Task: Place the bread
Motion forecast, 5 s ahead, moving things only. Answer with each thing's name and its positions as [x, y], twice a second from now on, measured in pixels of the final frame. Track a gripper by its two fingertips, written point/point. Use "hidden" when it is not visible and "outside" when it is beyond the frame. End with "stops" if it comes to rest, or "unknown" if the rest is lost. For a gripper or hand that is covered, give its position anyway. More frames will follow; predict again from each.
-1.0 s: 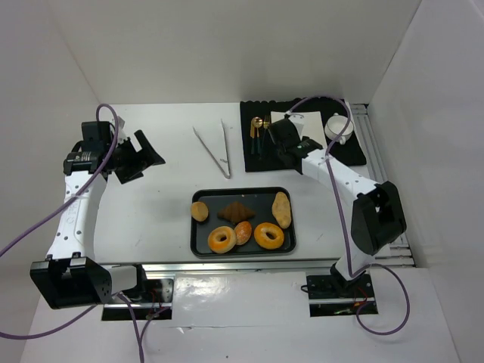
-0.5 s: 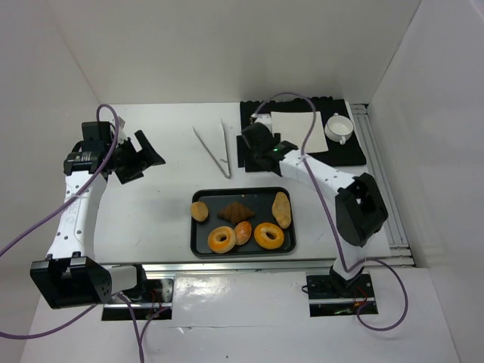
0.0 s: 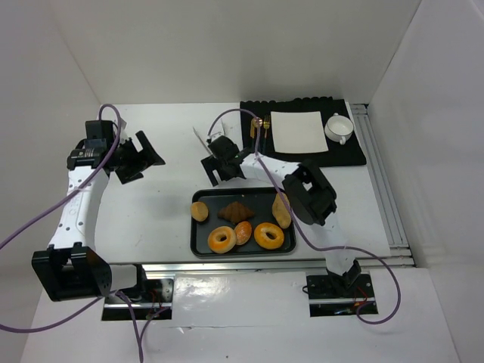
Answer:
metal tongs: [217, 149] [216, 147] [228, 136] [263, 189] [283, 230] [277, 233] [270, 236] [265, 234] [266, 234] [267, 229] [276, 193]
small oval glazed bread roll: [242, 233] [242, 233] [242, 233] [242, 233] [242, 233] [242, 233] [241, 233] [241, 233] [242, 233] [242, 227] [256, 184]
robot's right gripper: [216, 180]/[236, 170] [210, 154]/[225, 148] [220, 141]/[222, 141] [267, 190]/[271, 189] [274, 232]/[282, 231] [268, 234]/[280, 234] [263, 238]/[277, 237] [259, 237]/[272, 235] [261, 236]/[275, 234] [263, 233]/[268, 232] [269, 208]/[274, 207]

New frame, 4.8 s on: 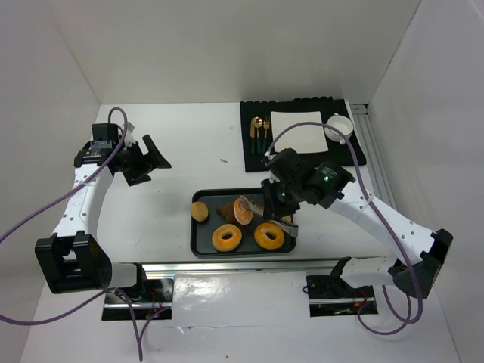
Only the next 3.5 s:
metal tongs: [268, 216] [290, 154] [305, 132] [311, 131] [323, 156] [332, 190] [332, 203] [332, 203]
small oval glazed bread roll: [243, 211] [280, 138] [302, 120] [304, 127] stops
robot's right gripper: [265, 218]/[270, 217] [289, 152]/[294, 152] [302, 134]/[306, 135] [302, 137]/[312, 140] [319, 138]/[334, 143] [324, 196]/[338, 204] [330, 175]/[351, 190] unknown

